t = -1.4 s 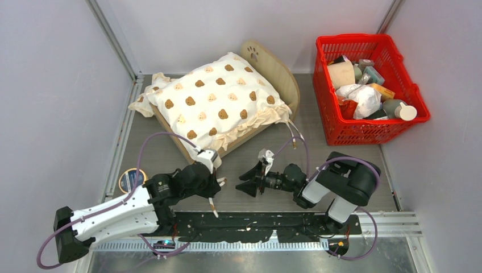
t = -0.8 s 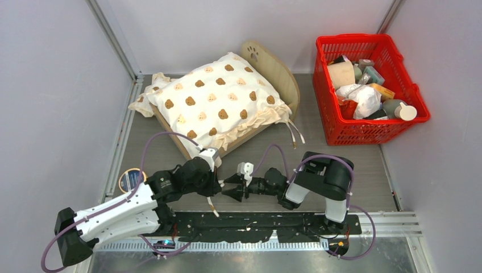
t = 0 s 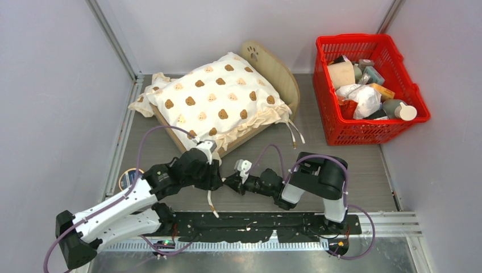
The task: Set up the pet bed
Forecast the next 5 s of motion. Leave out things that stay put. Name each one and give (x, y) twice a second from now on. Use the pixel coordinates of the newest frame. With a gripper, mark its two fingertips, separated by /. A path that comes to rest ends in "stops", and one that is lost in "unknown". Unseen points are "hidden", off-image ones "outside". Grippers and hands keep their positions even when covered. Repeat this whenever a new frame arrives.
robot's left gripper: (213, 180)/(222, 182) (200, 157)/(210, 159) (191, 163)/(200, 163) (188, 166)/(197, 166) (188, 168)/(197, 167) (189, 169)/(199, 168) (191, 169)/(202, 169) (194, 172)/(206, 172) (198, 173)/(208, 173) (201, 172)/(206, 172) (202, 173)/(202, 173)
robot's right gripper: (221, 180)/(221, 179) (216, 176)/(216, 176) (216, 180)/(216, 180) (214, 179)/(214, 179) (210, 173)/(210, 173) (208, 172)/(208, 172) (207, 171)/(207, 170) (206, 173)/(206, 172) (206, 171)/(206, 170) (206, 170)/(206, 170) (210, 176)/(212, 165)

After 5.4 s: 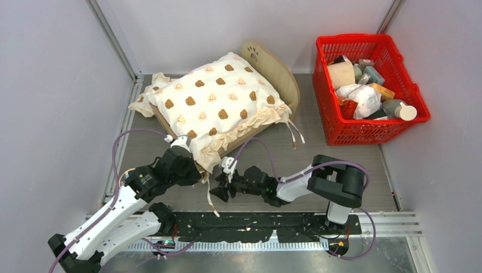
large bear-print cushion with ties: (218, 108) (218, 108) (218, 108) (218, 108) (218, 109) (218, 109) (218, 109) (218, 109) (218, 109) (219, 114) (221, 117)
robot's left gripper: (200, 175)/(200, 175) (200, 176)/(200, 176) (193, 159)/(193, 159) (186, 153)/(186, 153) (178, 157)/(178, 157) (172, 156)/(172, 156) (166, 162)/(168, 161) (163, 156)/(181, 153) (185, 153)/(190, 151) (175, 149)/(176, 148) (164, 142)/(168, 142)
robot's right gripper: (210, 191)/(215, 179) (202, 192)/(210, 182) (212, 179)/(212, 178) (215, 166)/(215, 166) (214, 166)/(214, 165) (217, 165)/(217, 165) (217, 168)/(218, 167) (238, 172)/(248, 165) (251, 163)/(263, 154) (273, 150)/(288, 144) (279, 141)/(294, 136)

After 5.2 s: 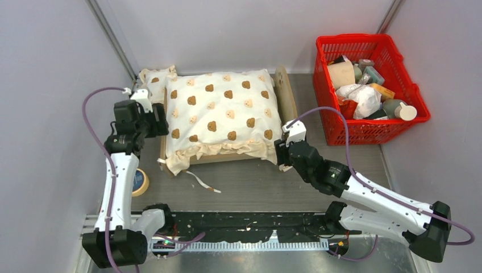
robot's left gripper: (148, 126)/(167, 124) (178, 133)/(195, 135) (202, 155)/(216, 160) (226, 156)/(239, 164) (235, 144)/(249, 155) (257, 152)/(262, 157) (259, 144)/(259, 144) (255, 137)/(255, 137) (253, 138)/(253, 138) (247, 139)/(247, 139) (240, 138)/(240, 138)
robot's right gripper: (277, 148)/(290, 143) (277, 165)/(287, 161) (273, 159)/(273, 158) (274, 156)/(274, 156) (282, 156)/(282, 156) (283, 161)/(285, 161) (280, 166)/(289, 162) (281, 172)/(287, 170) (279, 168)/(283, 168) (283, 158)/(283, 158) (282, 132)/(283, 132)

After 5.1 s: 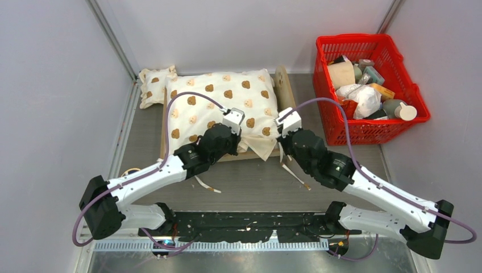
wooden pet bed frame: (228, 118) (228, 118) (228, 118) (228, 118) (230, 118) (231, 118) (231, 115) (230, 112) (228, 111) (227, 111) (224, 109)
large bear-print cushion with ties: (222, 117) (221, 116) (221, 116) (221, 116) (223, 117) (224, 117) (224, 114) (222, 111) (220, 110) stops
robot's left gripper: (240, 138)/(240, 138) (239, 136)/(239, 136) (239, 135)/(239, 135) (239, 135)/(239, 135) (240, 136)/(240, 136) (242, 142)/(242, 142) (240, 140)/(240, 140) (228, 133)/(240, 138) (256, 116)/(271, 123) (290, 106)/(306, 112) (293, 117)/(293, 117)
robot's right gripper: (282, 131)/(282, 131) (280, 119)/(280, 119) (281, 115)/(281, 114) (280, 115)/(280, 115) (285, 123)/(285, 122) (286, 132)/(298, 128) (299, 126)/(302, 126) (291, 118)/(295, 117) (287, 120)/(300, 117) (304, 141)/(322, 140) (304, 151)/(321, 150)

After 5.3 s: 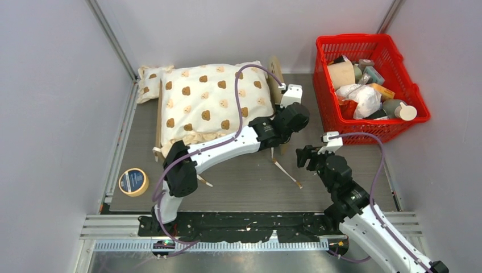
wooden pet bed frame: (222, 108) (204, 108) (202, 108) (202, 108) (200, 107) (199, 107) (199, 106) (201, 106) (205, 106) stops
large bear-print cushion with ties: (217, 106) (201, 97) (198, 95) (197, 95) (195, 93) (195, 92) (194, 92) (197, 95) (201, 100) (204, 104) (205, 105)
robot's left gripper: (289, 116)/(291, 116) (276, 103)/(278, 103) (274, 102)/(276, 102) (273, 101)/(275, 101) (271, 99)/(273, 99) (268, 95)/(270, 95) (268, 96)/(270, 96) (271, 101)/(274, 101) (273, 116)/(275, 117) (270, 116)/(279, 117) (249, 143)/(261, 146)
robot's right gripper: (297, 150)/(313, 149) (290, 142)/(304, 137) (276, 151)/(287, 147) (262, 151)/(271, 141) (255, 152)/(262, 141) (253, 144)/(253, 144) (251, 154)/(251, 154) (255, 167)/(255, 167) (262, 178)/(263, 178) (265, 190)/(265, 190) (263, 191)/(263, 191)

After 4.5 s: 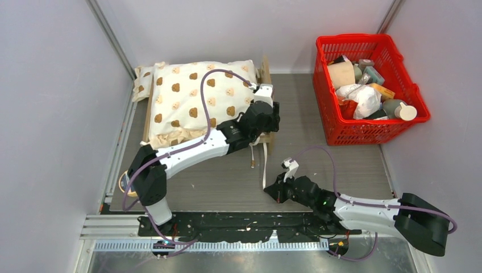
robot's left gripper: (268, 116)/(279, 118) (248, 149)/(260, 152) (257, 173)/(268, 176) (256, 185)/(256, 185) stops
robot's right gripper: (265, 189)/(265, 189) (263, 191)/(263, 191) (262, 191)/(262, 191) (266, 179)/(269, 178) (255, 152)/(265, 150) (250, 143)/(260, 142) (262, 142)/(263, 142) (265, 150)/(266, 150) (260, 164)/(262, 163) (260, 173)/(267, 170) (264, 166)/(272, 164)

